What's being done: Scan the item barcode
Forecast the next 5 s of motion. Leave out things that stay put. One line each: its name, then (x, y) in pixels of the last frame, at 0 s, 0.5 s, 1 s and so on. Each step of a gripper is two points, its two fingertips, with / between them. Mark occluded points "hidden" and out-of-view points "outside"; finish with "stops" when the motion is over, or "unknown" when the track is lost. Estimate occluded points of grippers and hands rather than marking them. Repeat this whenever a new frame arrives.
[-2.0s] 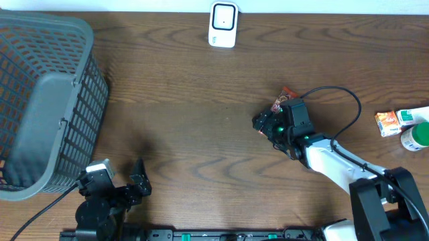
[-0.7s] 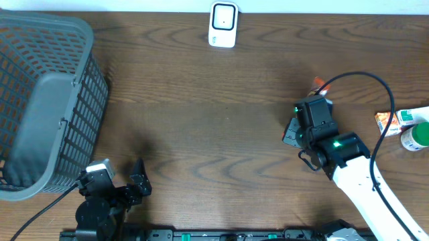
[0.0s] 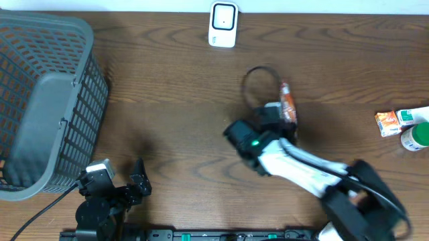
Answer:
red candy bar: (290, 112) (261, 122) (261, 122) hidden (261, 122) (261, 122) (261, 122) (260, 122) (254, 120) (248, 116) (253, 123)
robot's right gripper: (292, 125)/(292, 125) (251, 141)/(265, 135) (225, 132)/(248, 120) (234, 115)/(253, 105) (240, 115)/(272, 117) (265, 135)/(290, 153) (273, 136)/(293, 155) (271, 133)/(288, 149) (264, 123)/(279, 135) (268, 131)/(268, 131) (277, 130)/(277, 130)

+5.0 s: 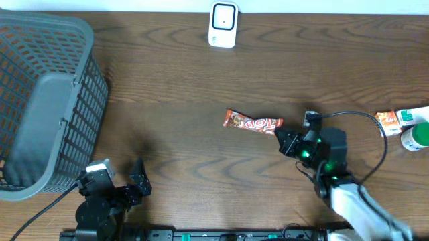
red candy bar: (253, 123) (251, 128) (249, 129) (247, 129) (237, 130) (233, 132) (233, 133) (233, 133) (233, 133) (230, 133) (216, 137)
robot's right gripper: (277, 130)/(277, 130) (292, 118)/(306, 120) (263, 143)/(287, 153) (257, 140)/(273, 149) (260, 143)/(260, 143) (270, 120)/(271, 120) (252, 139)/(277, 141) (223, 134)/(250, 122) (211, 127)/(235, 108) (206, 143)/(226, 123) (213, 136)/(213, 136)

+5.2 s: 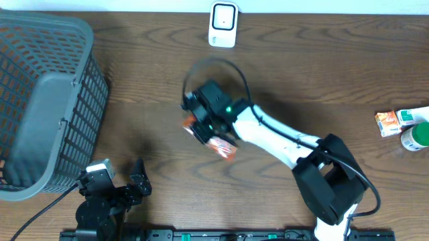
red candy bar: (210, 138) (180, 126) (176, 123) (168, 147) (170, 153) (169, 162) (168, 163) (168, 163) (169, 164) (191, 141) (228, 103)
robot's right gripper: (193, 129)/(193, 129) (163, 117)/(163, 117) (166, 121)/(166, 121) (173, 130)/(163, 113) (188, 102)/(184, 95) (163, 129)/(184, 138) (182, 154)/(203, 146) (184, 174)/(193, 157) (187, 172)/(188, 171) (203, 154)/(203, 154) (249, 108)/(249, 108)

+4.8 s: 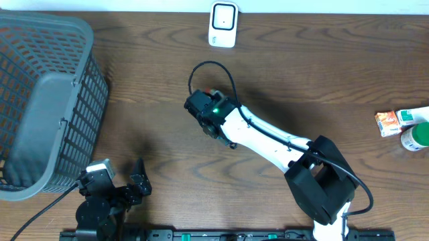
red candy bar: (221, 110) (232, 102) (218, 126) (212, 134) (212, 134) (212, 134) (212, 134) (213, 133) (216, 131) (220, 131) (220, 131)
robot's right gripper: (242, 120)/(242, 120) (250, 119)/(250, 119) (222, 151)/(227, 137) (219, 158)/(221, 156) (214, 118)/(214, 118) (216, 133)/(216, 133) (213, 142)/(213, 142) (217, 133)/(217, 133) (222, 137)/(222, 137) (229, 155)/(230, 154) (233, 114)/(233, 114)

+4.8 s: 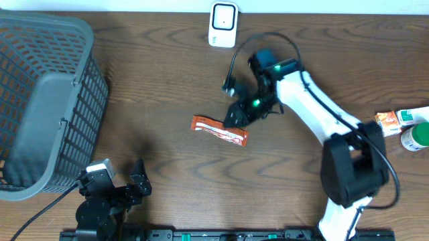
red candy bar: (220, 131) (220, 131) (216, 133) (214, 135) (214, 135) (211, 139) (209, 143) (210, 124) (216, 105) (223, 78) (222, 53)
robot's right gripper: (224, 127)/(230, 124) (239, 117)/(239, 117) (236, 139)/(236, 139) (222, 149)/(224, 149) (209, 128)/(230, 123) (201, 129)/(220, 126) (203, 140)/(203, 140) (204, 111)/(204, 111) (217, 93)/(217, 93) (223, 76)/(223, 76) (229, 20)/(229, 20)

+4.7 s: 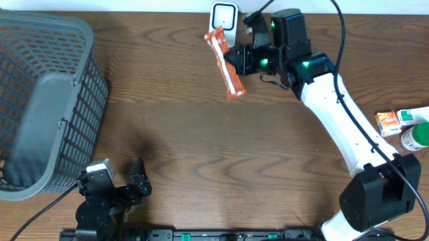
red candy bar: (225, 63) (221, 47) (216, 31) (211, 15) (213, 21) hidden (332, 94) (342, 88) (344, 91) (347, 95) (354, 100)
robot's right gripper: (225, 54)/(225, 54) (229, 12)/(229, 12) outside (206, 15)/(206, 15) (211, 26)/(211, 26) (261, 44)/(261, 44) (338, 90)/(338, 90) (357, 112)/(364, 115) (312, 74)/(312, 74) (311, 68)/(311, 68) (325, 71)/(325, 71)

